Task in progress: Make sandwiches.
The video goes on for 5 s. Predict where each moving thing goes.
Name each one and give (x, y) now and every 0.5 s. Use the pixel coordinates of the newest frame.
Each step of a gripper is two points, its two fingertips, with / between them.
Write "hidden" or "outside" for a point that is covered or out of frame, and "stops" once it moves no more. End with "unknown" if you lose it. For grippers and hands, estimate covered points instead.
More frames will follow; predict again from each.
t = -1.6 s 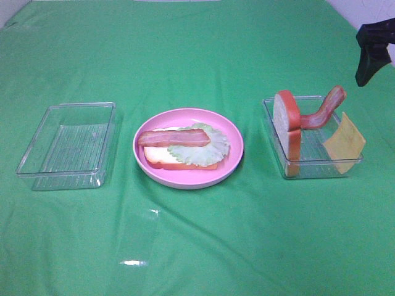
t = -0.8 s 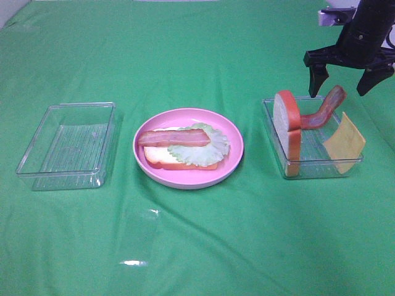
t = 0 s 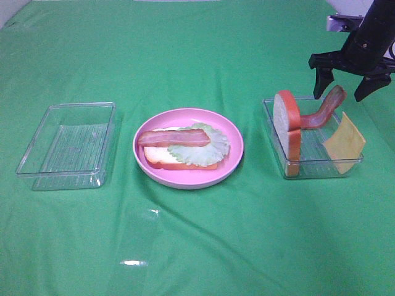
bacon strip: (321, 113) (321, 113) (321, 113) (331, 55) (250, 45) (202, 81) (159, 125) (179, 138) (191, 137) (193, 140) (193, 140)
black robot gripper: (317, 99)/(358, 101) (325, 99)/(347, 100) (333, 100)/(336, 99) (340, 37)/(344, 38) (259, 26)/(263, 25) (208, 65)/(212, 63) (163, 110)/(167, 107) (195, 123)/(199, 120) (193, 128)/(214, 114) (211, 122)/(249, 99) (283, 86)/(325, 73)

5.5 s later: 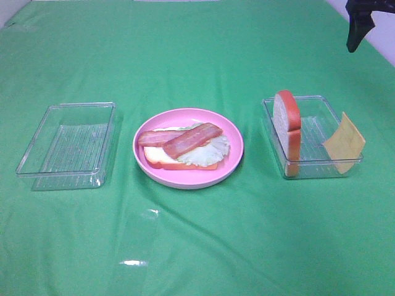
black robot gripper: (351, 52)/(394, 49) (338, 93)/(386, 92) (325, 134)/(378, 134) (331, 136)/(367, 136) (337, 139)/(356, 138) (342, 141)/(346, 139) (345, 137)/(348, 135) (348, 133)/(351, 131) (348, 139)/(351, 136) (347, 141)/(350, 139) (345, 141)/(349, 139)

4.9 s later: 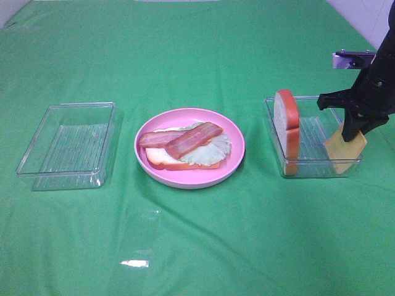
yellow cheese slice: (346, 146) (346, 146) (346, 146) (345, 145) (345, 144) (347, 126) (336, 78) (247, 38) (177, 105) (178, 134) (190, 137)
black robot gripper: (346, 141)/(349, 139) (344, 142)/(348, 139) (344, 142)/(348, 139) (346, 141)/(349, 139) (349, 140)/(352, 137) (352, 122)/(355, 120) (340, 76)/(344, 73) (252, 33)/(256, 31) (179, 101)/(183, 99) (185, 128)/(188, 125) (180, 125)/(212, 110)

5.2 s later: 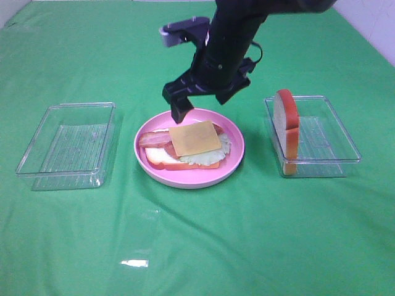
white bread slice: (286, 130) (286, 130) (286, 130) (288, 130) (290, 130) (276, 73) (201, 83) (181, 117) (185, 129) (192, 136) (197, 141)
black robot gripper: (178, 123)/(222, 104) (235, 50)/(288, 28) (264, 88)/(318, 73) (272, 103)/(310, 92) (281, 119)/(302, 111) (270, 69)/(287, 61) (198, 77)/(218, 72) (178, 110)/(198, 105) (201, 98)/(233, 90) (231, 75)/(278, 63) (275, 87)/(330, 73)

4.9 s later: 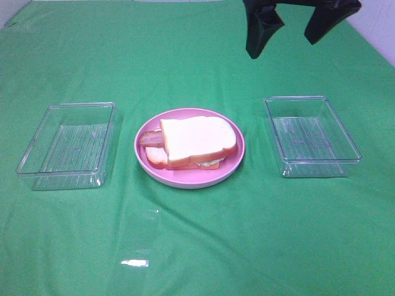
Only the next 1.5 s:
black robot gripper: (254, 59)/(312, 44) (346, 198)/(375, 193) outside outside

